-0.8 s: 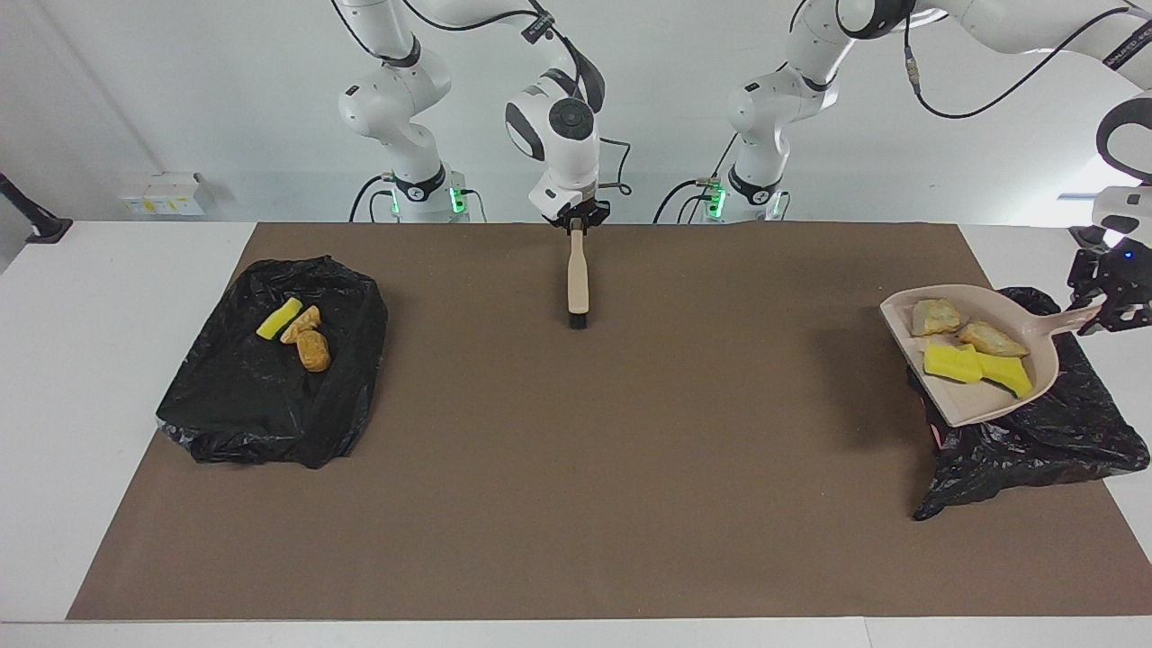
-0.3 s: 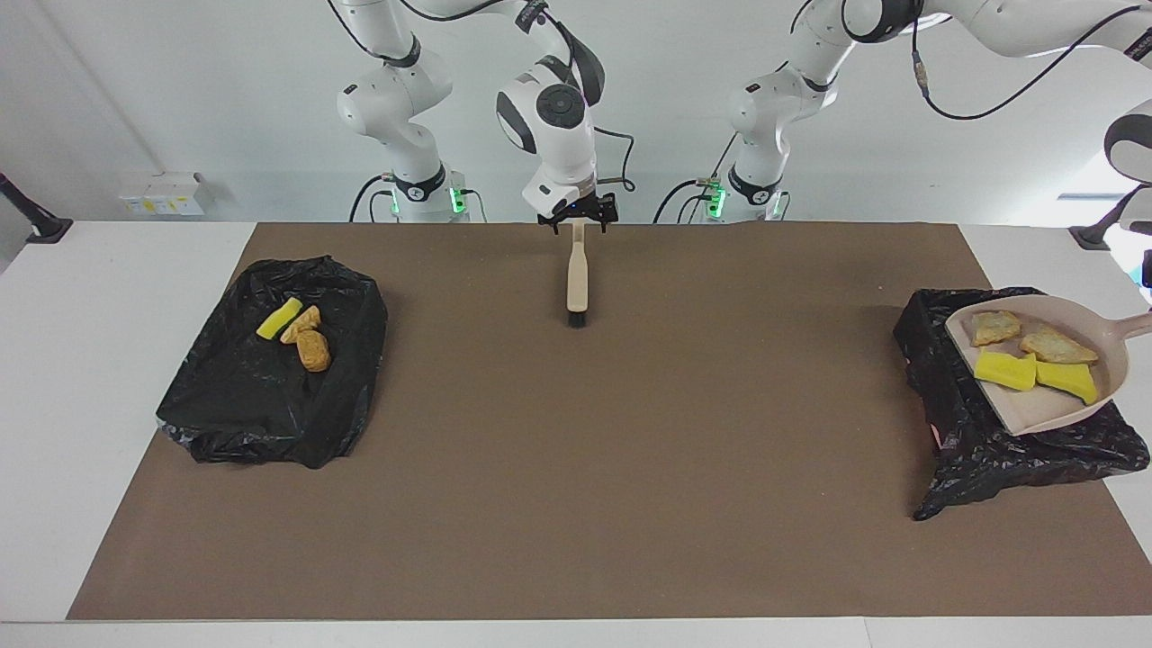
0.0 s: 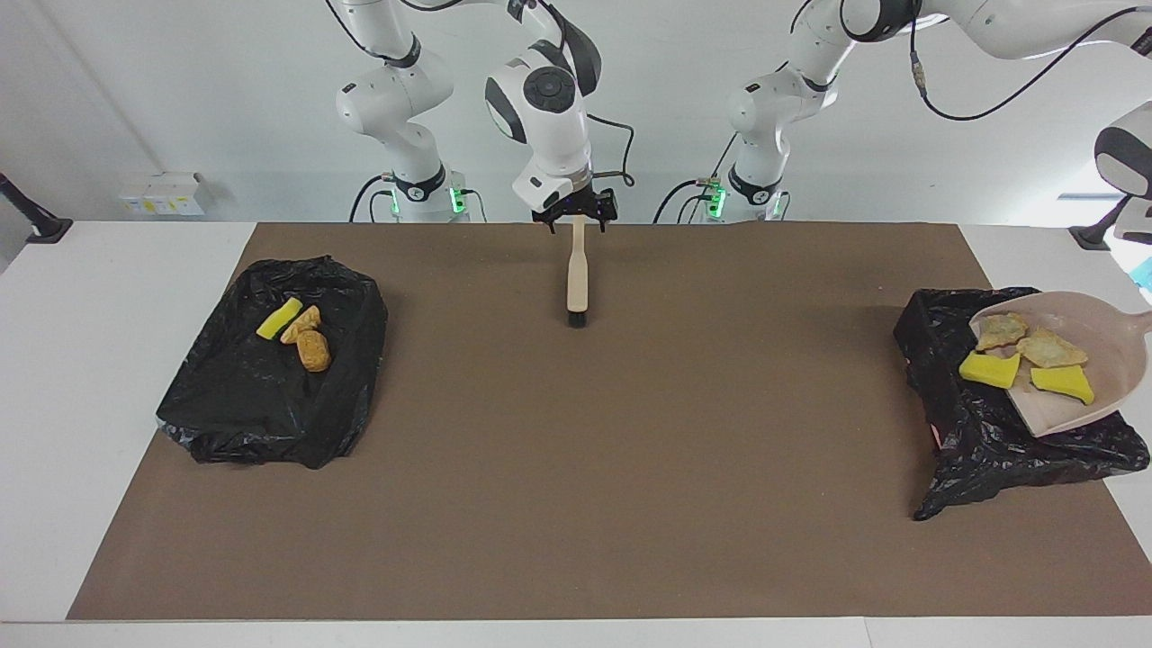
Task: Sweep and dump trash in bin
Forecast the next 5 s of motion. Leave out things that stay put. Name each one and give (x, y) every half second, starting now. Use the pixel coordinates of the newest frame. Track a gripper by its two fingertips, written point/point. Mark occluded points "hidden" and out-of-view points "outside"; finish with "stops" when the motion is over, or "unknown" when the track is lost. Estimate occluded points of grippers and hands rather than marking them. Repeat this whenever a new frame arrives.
beige dustpan: (1066, 360) (1095, 335) (1102, 306) (1026, 313) (934, 339) (841, 370) (754, 383) (666, 404) (599, 423) (585, 443) (585, 443)
tapered yellow sponge piece: (1062, 382) (1052, 404) (1048, 414) stops
long tan chunk: (1051, 349) (1026, 364) (1015, 371) hidden (1015, 371) stops
robot's left gripper: outside outside outside (1140, 239)/outside (1023, 265)/(1040, 278) (892, 290)/(910, 299) (773, 296)/(791, 300) (647, 323)/(664, 325) (589, 348)/(606, 348) (573, 369)/(601, 368) (629, 367)/(683, 365)
robot's right gripper: (554, 230)/(600, 229) (493, 229)/(544, 227) (374, 234)/(432, 231) (310, 224)/(372, 228) (276, 228)/(340, 233) (259, 234)/(324, 241) (245, 211)/(311, 216) stops

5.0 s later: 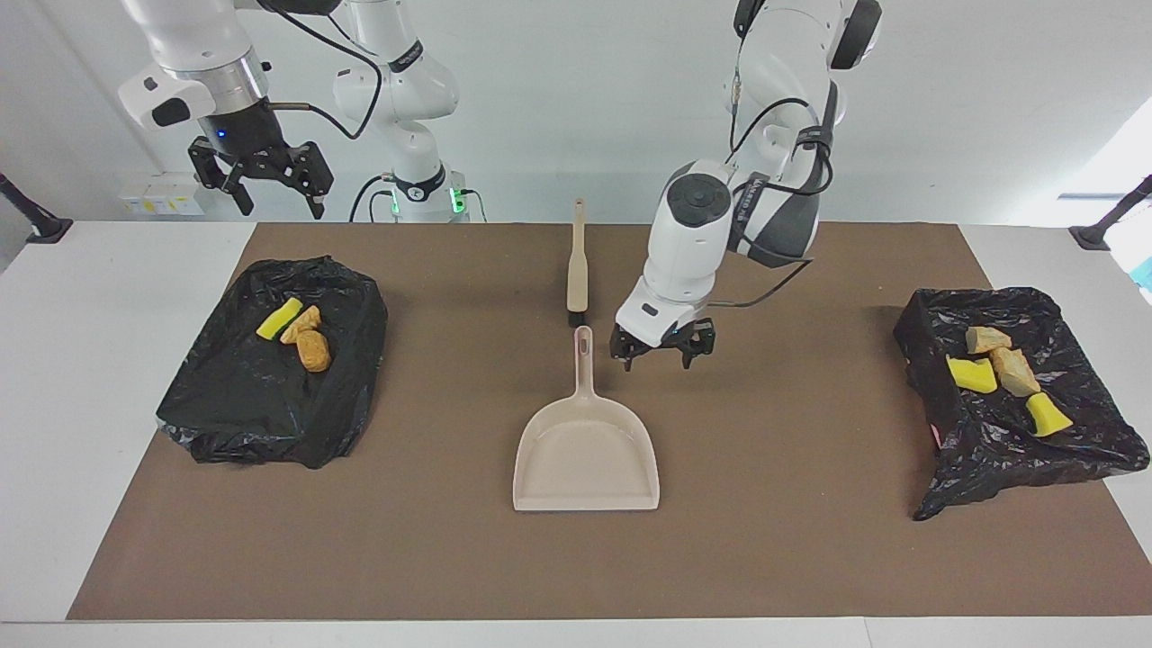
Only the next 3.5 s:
robot's left gripper: (628, 367)/(681, 365) (718, 382)/(774, 380) (843, 347)/(904, 347) (866, 310)/(928, 309) (858, 275)/(919, 275) (864, 258)/(925, 257) stops

